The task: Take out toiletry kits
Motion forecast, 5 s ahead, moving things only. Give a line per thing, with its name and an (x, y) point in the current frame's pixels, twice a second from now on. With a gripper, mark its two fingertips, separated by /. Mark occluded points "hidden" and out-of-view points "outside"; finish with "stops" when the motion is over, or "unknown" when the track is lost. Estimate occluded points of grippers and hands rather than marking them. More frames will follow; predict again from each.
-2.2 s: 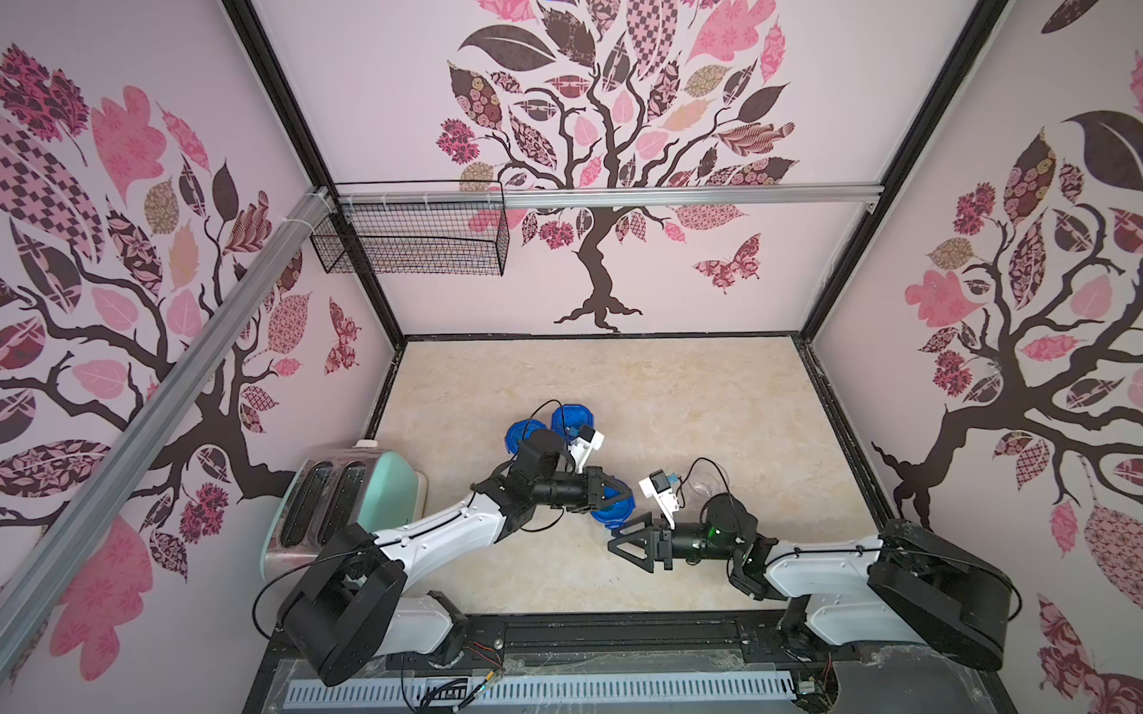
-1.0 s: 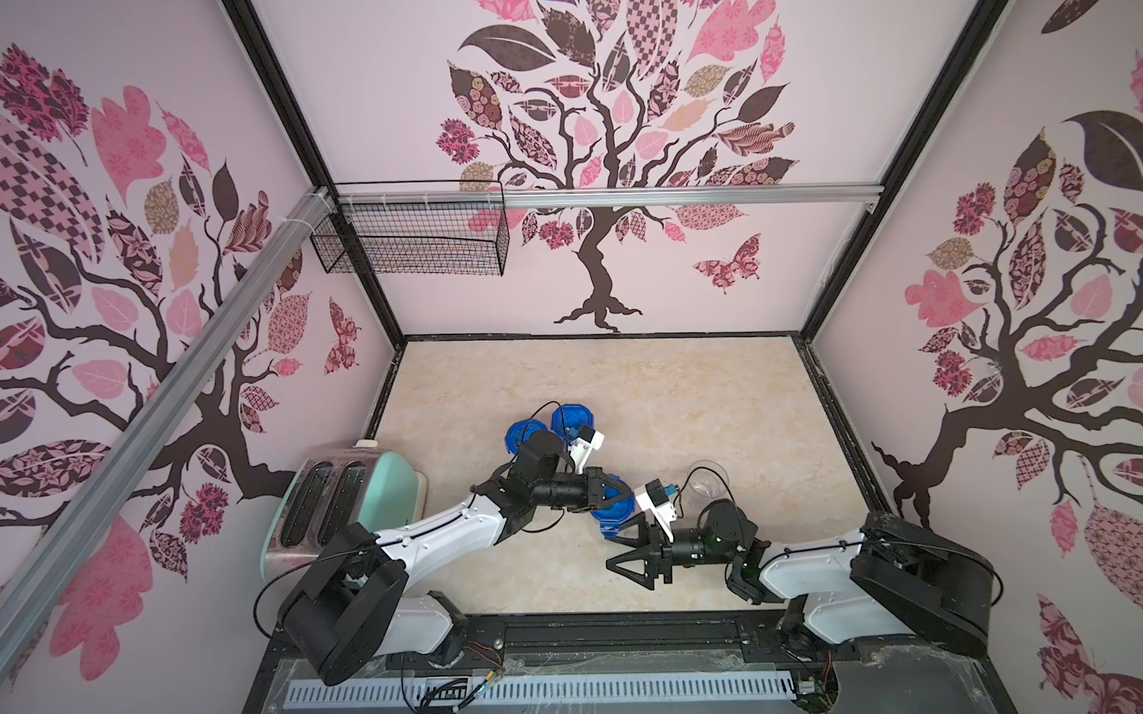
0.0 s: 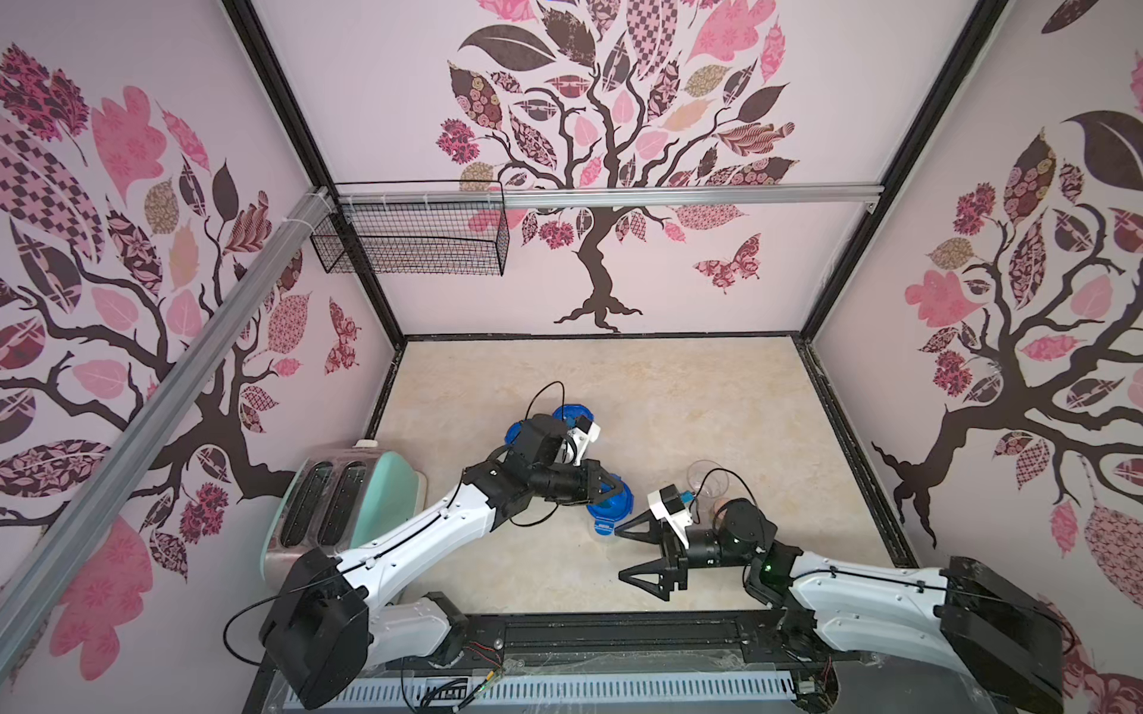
robot's left gripper: (619, 487)/(622, 487) (536, 471)/(545, 470) (506, 487)/(518, 487) stops
robot's right gripper: (619, 576)/(615, 533) (621, 516)/(637, 481) (600, 533)/(617, 494) (594, 550)/(607, 504) (596, 537)/(608, 497) (595, 537)/(606, 499) (596, 534)/(605, 501) (595, 534)/(601, 510) (595, 530)/(599, 512) (596, 527)/(598, 517) (600, 521)/(602, 517)

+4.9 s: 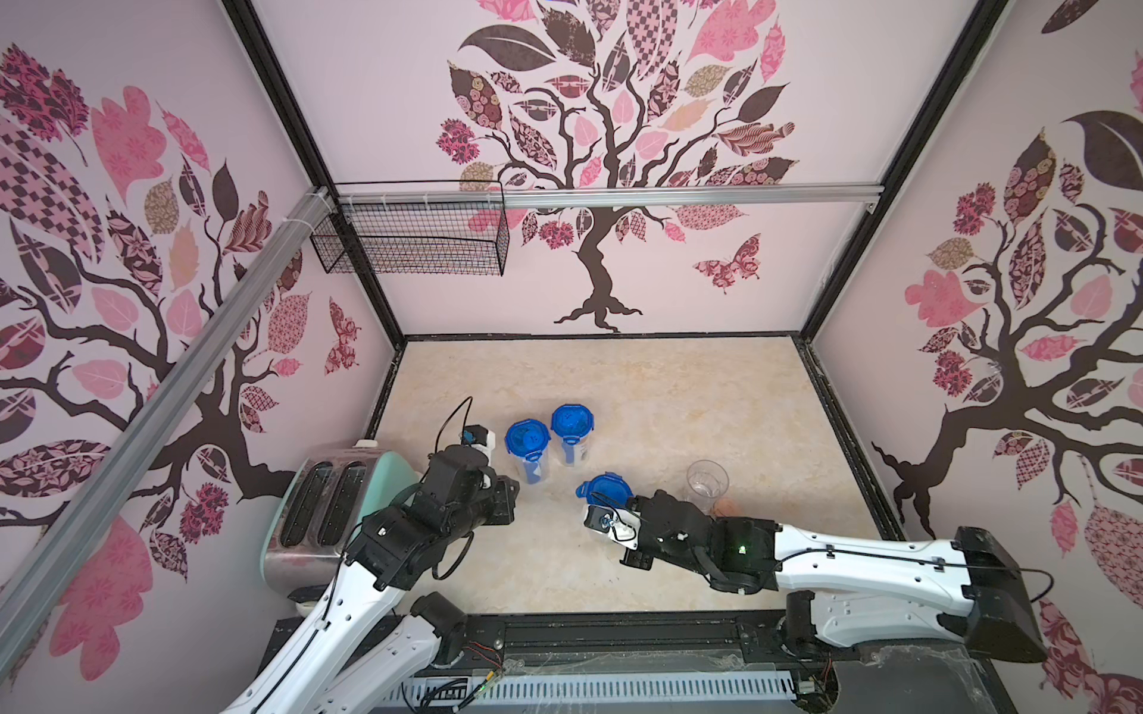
blue clip-on lid: (607, 491) (609, 491) (616, 489) (622, 486) (638, 468) (685, 454) (746, 450) (768, 457) hidden (775, 462) (775, 462)
robot's right gripper: (599, 522)/(600, 517) (604, 521)/(605, 518) (615, 515)/(616, 512) (622, 509)/(624, 506) (642, 487)/(644, 485) (717, 415)/(720, 415) (763, 432)/(766, 434) (768, 448)/(775, 454) (703, 434)/(723, 437) (635, 503)/(653, 475) (622, 538)/(642, 500)

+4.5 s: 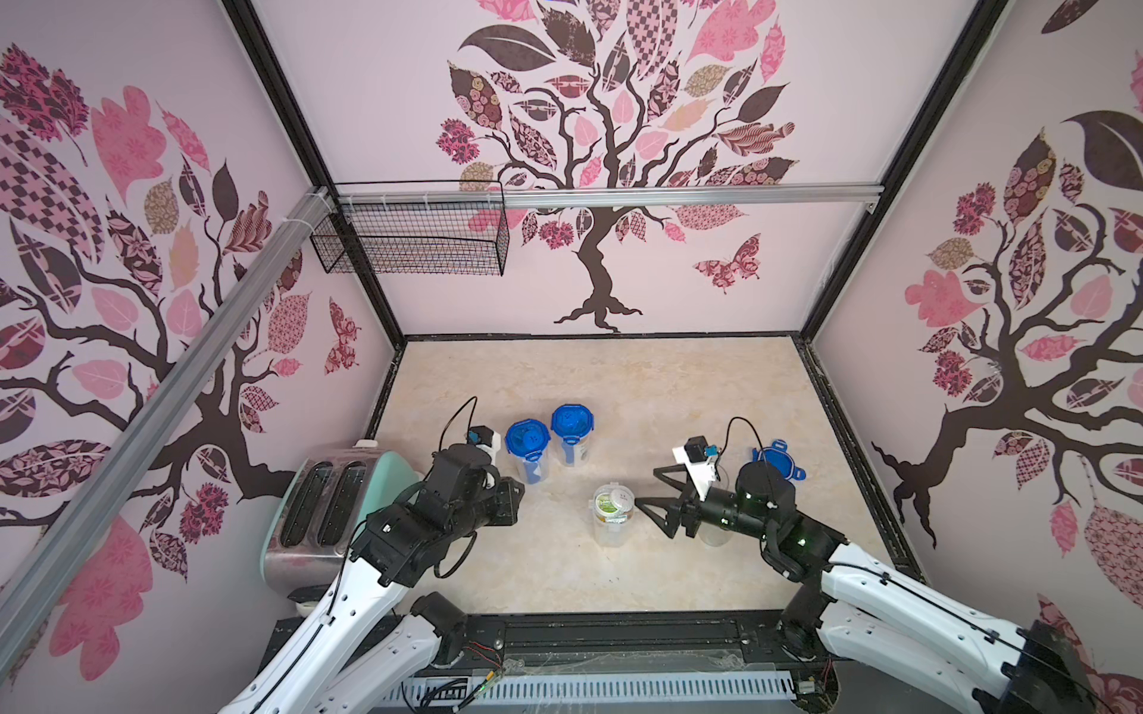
clear toiletry container: (611, 514) (611, 513) (611, 513) (611, 512) (608, 506) (607, 505) (607, 506) (606, 510) (606, 511) (607, 508) (617, 468)
white toothpaste tube: (611, 511) (611, 509) (611, 508) (611, 507) (608, 501) (607, 500) (607, 501) (606, 506) (605, 506) (605, 502) (615, 463)
robot's right gripper: (635, 504)/(653, 475) (622, 538)/(642, 500) (611, 543)/(628, 504) (603, 537)/(621, 501) (598, 527)/(615, 497) (598, 525)/(614, 497) (600, 527)/(615, 499) (593, 536)/(610, 498) (591, 531)/(605, 501) (592, 531)/(606, 502) (595, 492)/(611, 463)

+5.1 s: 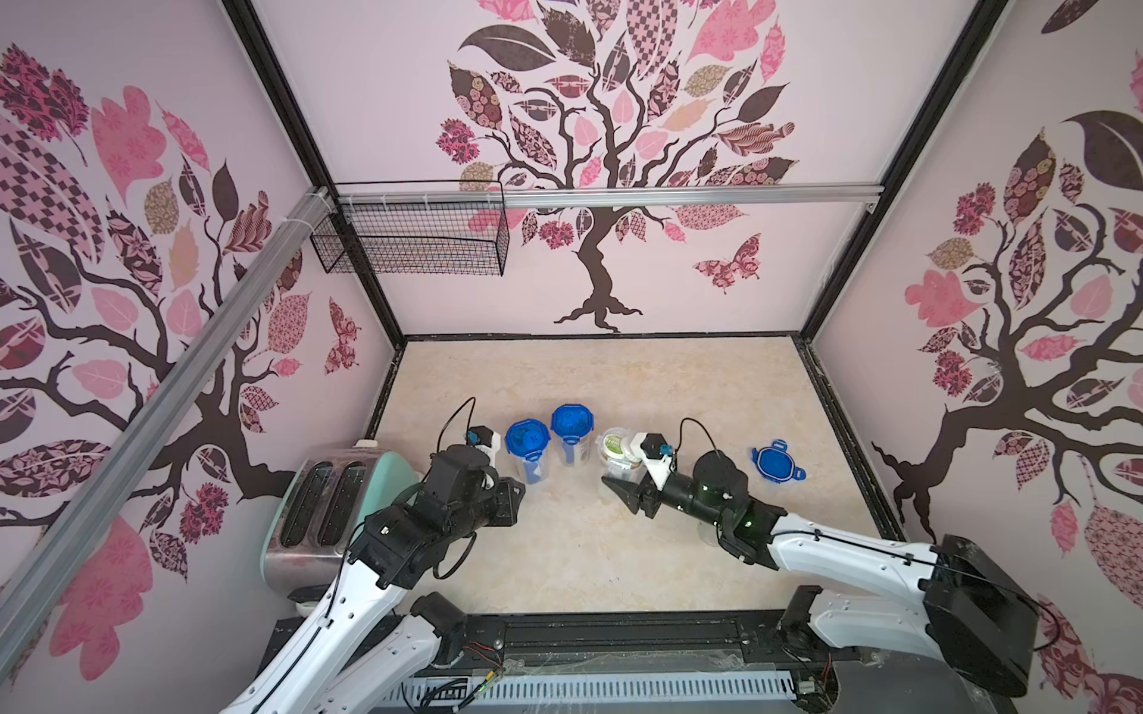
clear toiletry container: (620, 459) (677, 424) (711, 408) (710, 420) (709, 432) stops
white toothpaste tube: (618, 453) (676, 421) (710, 407) (707, 422) (704, 436) stops
robot's right gripper: (605, 476)/(623, 449) (674, 409)/(700, 401) (699, 407)/(723, 411) (702, 422)/(722, 432) (700, 426)/(717, 441) (701, 428)/(714, 446) (704, 429)/(713, 450) (706, 432)/(712, 455) (707, 431)/(710, 456) stops

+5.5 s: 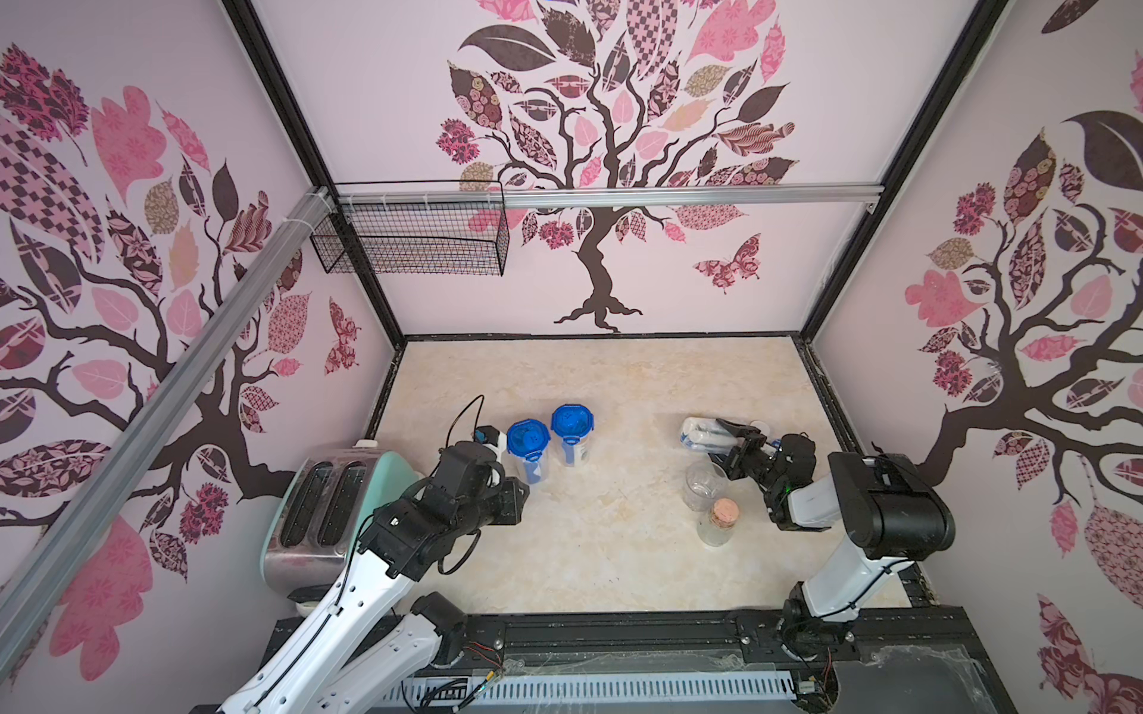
robot's left gripper: (515, 491)/(528, 490) (517, 491)/(530, 490) (560, 469)/(578, 472) (653, 425)/(678, 440) (680, 420)/(701, 441) (689, 421)/(706, 440) (686, 418)/(705, 435) (679, 412)/(699, 427) stops
robot's right gripper: (718, 420)/(706, 445) (718, 422)/(704, 446) (718, 422)/(703, 445) (718, 423)/(703, 447) (718, 421)/(703, 445) (719, 420)/(704, 444) (721, 415)/(701, 445) (717, 417)/(700, 453) (714, 421)/(700, 457) (714, 419)/(707, 457) (712, 436)/(714, 475)

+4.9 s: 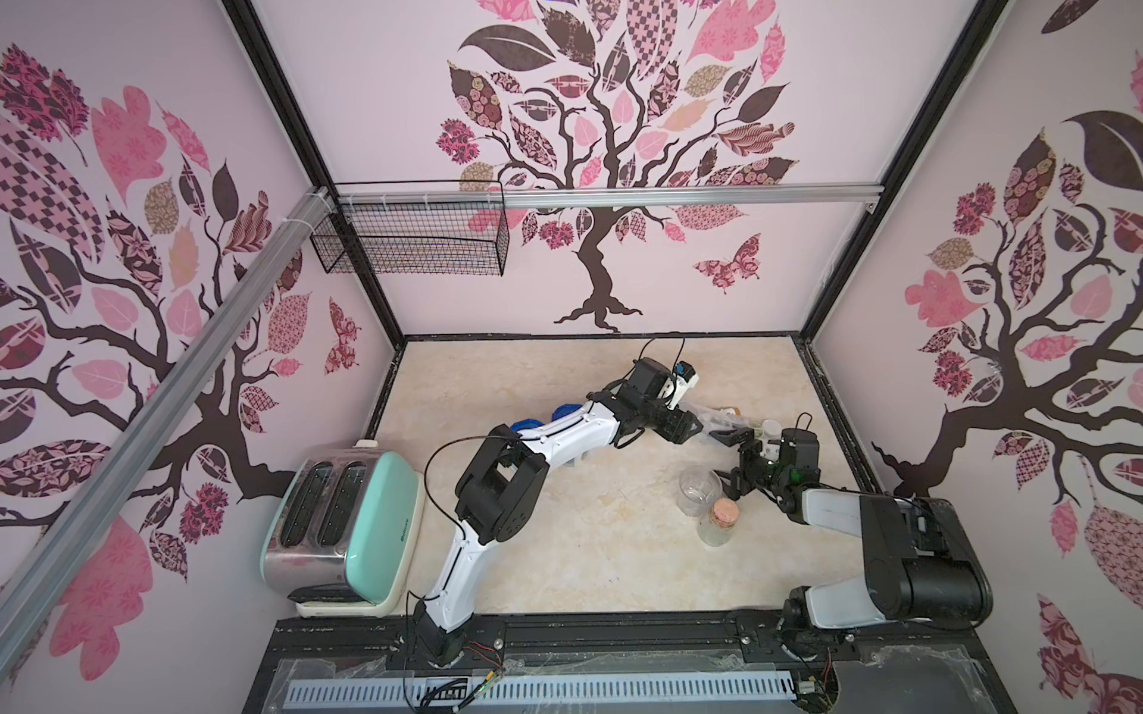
clear toiletry container: (713, 425) (713, 421) (711, 418) (709, 414) (700, 394) (695, 380) (699, 392) stops
white toothpaste tube: (716, 427) (720, 427) (719, 435) (718, 443) (706, 447) stops
blue toothbrush: hidden hidden hidden (697, 434) (640, 416) stops
robot's left gripper: (676, 409)/(698, 423) (677, 408)/(699, 421) (672, 406)/(694, 420) (675, 397)/(697, 412) (673, 393)/(696, 408) (662, 370)/(684, 374) (671, 384)/(692, 387) (672, 389)/(693, 392) (662, 401)/(689, 404) (650, 387)/(680, 392) (601, 372)/(636, 378)
robot's right gripper: (711, 433)/(712, 472) (718, 442)/(728, 480) (728, 442)/(742, 479) (739, 433)/(757, 468) (748, 426)/(768, 460) (745, 428)/(765, 462) (743, 430)/(763, 463) (741, 431)/(759, 465) (739, 430)/(757, 464) (737, 430)/(757, 462) (699, 405)/(728, 419)

